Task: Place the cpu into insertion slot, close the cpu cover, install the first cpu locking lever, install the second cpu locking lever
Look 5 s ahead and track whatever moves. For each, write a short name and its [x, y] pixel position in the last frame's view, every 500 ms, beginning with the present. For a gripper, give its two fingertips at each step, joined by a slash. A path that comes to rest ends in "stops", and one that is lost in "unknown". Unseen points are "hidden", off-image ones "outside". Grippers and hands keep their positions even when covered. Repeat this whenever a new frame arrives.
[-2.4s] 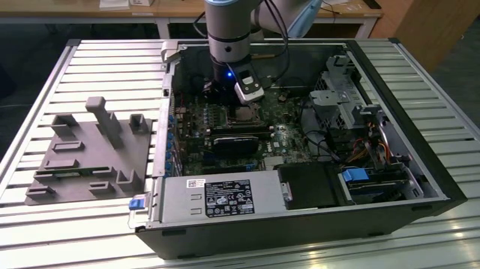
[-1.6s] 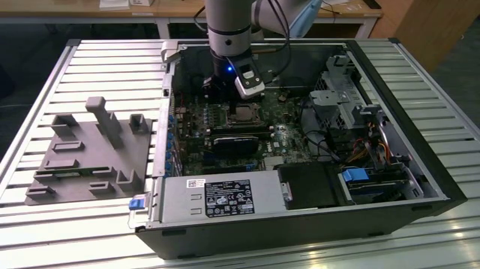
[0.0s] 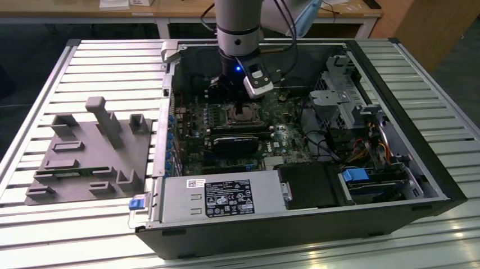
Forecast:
gripper: [239, 114]/[239, 114] [243, 114]/[243, 114] [245, 114]/[245, 114] [245, 113]/[245, 113] [245, 111]/[245, 111] [246, 107]/[246, 107] [246, 105]/[246, 105] [246, 105]/[246, 105] [246, 105]/[245, 105] [244, 105]/[244, 105] [240, 105]/[240, 105]

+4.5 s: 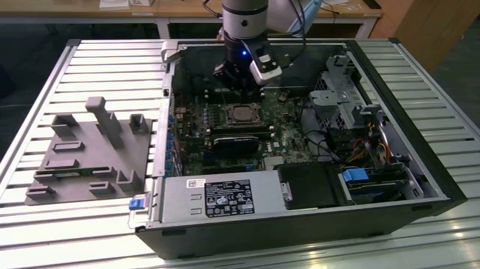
gripper: [244, 105]/[244, 105] [240, 105]/[240, 105] [234, 106]/[233, 106] [226, 106]/[226, 106] [221, 106]/[221, 106] [218, 104]/[218, 104] [216, 102]/[216, 102] [215, 98]/[215, 98] [214, 94]/[214, 94] [214, 91]/[214, 91] [215, 91]/[215, 91]

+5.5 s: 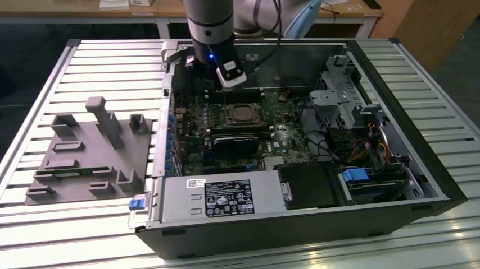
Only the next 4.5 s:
metal cpu locking lever: [224, 94] [226, 94] [228, 94] [231, 95] [234, 96] [237, 97] stops
gripper: [219, 91]/[219, 91] [222, 91]/[222, 91] [225, 91]/[225, 91] [228, 90]/[228, 90] [230, 90]/[230, 90] [230, 90]/[230, 90] [233, 90]/[233, 90] [236, 90]/[236, 90] [239, 91]/[239, 91] [239, 94]/[239, 94]

